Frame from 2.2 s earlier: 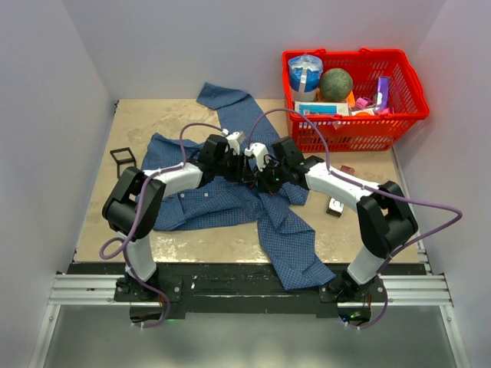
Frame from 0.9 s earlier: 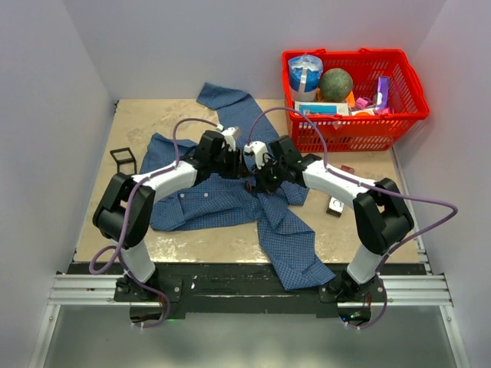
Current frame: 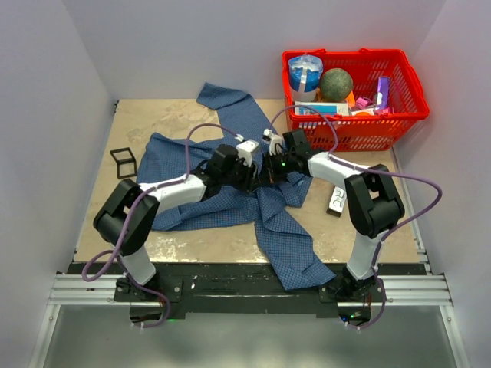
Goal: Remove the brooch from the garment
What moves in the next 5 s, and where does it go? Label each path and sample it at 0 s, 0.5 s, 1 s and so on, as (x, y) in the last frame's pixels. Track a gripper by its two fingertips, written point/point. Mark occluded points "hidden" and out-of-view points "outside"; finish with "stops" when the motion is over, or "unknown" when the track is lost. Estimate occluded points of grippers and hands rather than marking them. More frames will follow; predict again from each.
robot's left gripper: (252, 180)/(260, 185) (252, 180)/(262, 190) (249, 175)/(258, 185) (245, 180)/(250, 186) (248, 180)/(248, 180) (250, 181)/(250, 181) (254, 187)/(254, 187) (252, 186)/(252, 186) (252, 183)/(254, 185) (251, 180)/(252, 180) (250, 180)/(250, 181)
robot's right gripper: (256, 184)/(257, 184) (260, 181)/(260, 181) (260, 181)/(260, 181) (260, 181)/(260, 181) (260, 181)/(260, 181) (266, 184)/(266, 184) (260, 195)/(269, 188) (256, 193)/(257, 193) stops

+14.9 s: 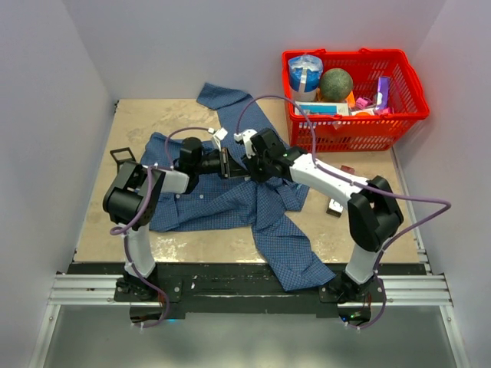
small round brooch: (249, 176) (254, 174) hidden hidden (251, 171) (252, 168) (253, 167) (252, 165) stops
robot's left gripper: (251, 173)/(251, 173) (256, 171)/(256, 171) (255, 170)/(255, 170) (255, 168)/(255, 168) (252, 165)/(252, 165) (252, 164)/(252, 164) (252, 166)/(252, 166) (251, 164)/(252, 165) (251, 159)/(252, 160) stops
robot's right gripper: (252, 179)/(256, 176) (259, 177)/(268, 170) (248, 182)/(264, 175) (246, 184)/(261, 178) (260, 179)/(269, 175) (252, 187)/(260, 179) (255, 177)/(258, 174) (254, 172)/(254, 172) stops

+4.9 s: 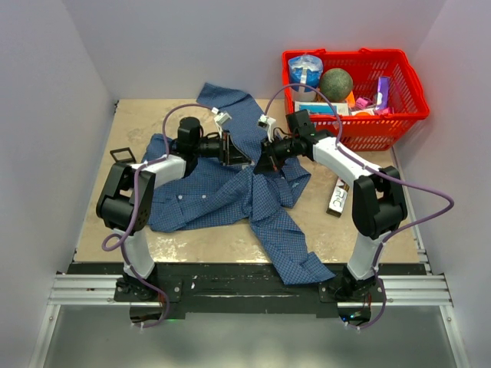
small round brooch: (250, 163) (249, 163) (246, 164) (246, 164) (245, 163) (244, 164) (245, 165) (247, 166) (247, 166) (247, 163) (253, 154)
robot's left gripper: (251, 160)/(251, 161) (251, 160)/(251, 160) (251, 160)/(251, 160) (251, 160)/(251, 160) (251, 158)/(251, 158) (250, 159)/(250, 159) (249, 159)/(249, 159) (252, 161)/(252, 161) (251, 161)/(251, 161) (248, 158)/(248, 158) (261, 148)/(261, 148)
robot's right gripper: (254, 172)/(254, 172) (254, 172)/(254, 171) (250, 167)/(254, 163) (248, 167)/(251, 165) (248, 166)/(250, 165) (247, 166)/(250, 165) (249, 166)/(252, 164) (250, 170)/(258, 164) (252, 167)/(260, 162) (255, 173)/(255, 173) (254, 188)/(255, 187)

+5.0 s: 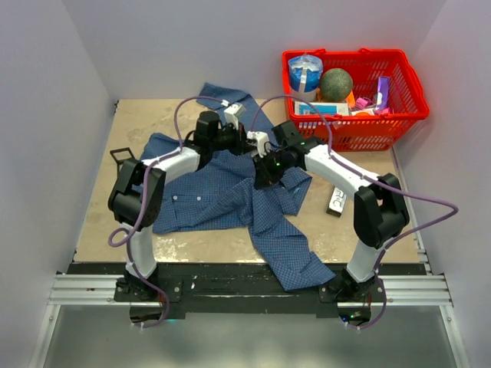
small round brooch: (254, 153) (246, 146) (243, 156) (244, 151) (246, 149) (247, 149) (247, 148) (246, 147) (247, 144) (247, 141) (250, 144)
robot's left gripper: (257, 147)/(257, 147) (248, 139)/(248, 139) (246, 150)/(246, 150) (247, 144)/(247, 144) (251, 144)/(251, 144) (252, 143)/(252, 143) (252, 143)/(252, 143) (251, 142)/(251, 142) (251, 138)/(251, 138) (252, 134)/(252, 134) (253, 138)/(253, 138)
robot's right gripper: (256, 187)/(257, 185) (258, 146)/(265, 137) (255, 152)/(259, 141) (249, 156)/(253, 145) (247, 153)/(249, 147) (246, 151)/(248, 147) (246, 151)/(248, 147) (247, 149)/(249, 145) (250, 143)/(253, 140) (251, 137)/(255, 135) (265, 102)/(269, 100)

